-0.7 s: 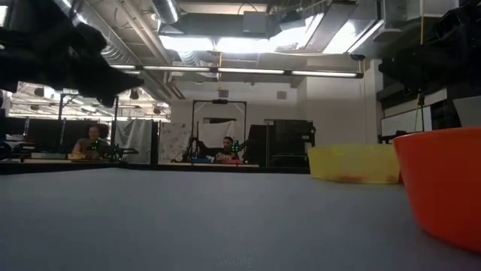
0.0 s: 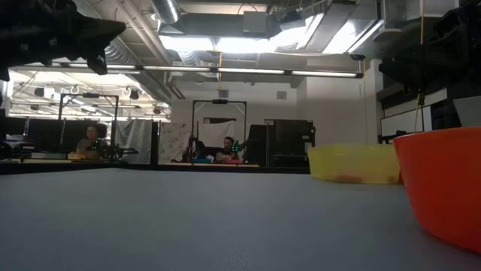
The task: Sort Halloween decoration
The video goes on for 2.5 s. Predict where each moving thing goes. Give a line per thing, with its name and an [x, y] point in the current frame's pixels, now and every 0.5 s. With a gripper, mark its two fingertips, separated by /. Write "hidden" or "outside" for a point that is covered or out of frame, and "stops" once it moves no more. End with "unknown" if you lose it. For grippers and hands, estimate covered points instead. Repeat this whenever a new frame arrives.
robot's left gripper: [126, 27]/[126, 26] [116, 6]/[116, 6] [116, 6]/[116, 6] [123, 50]/[123, 50] [125, 67]/[124, 67] [125, 67]/[124, 67]

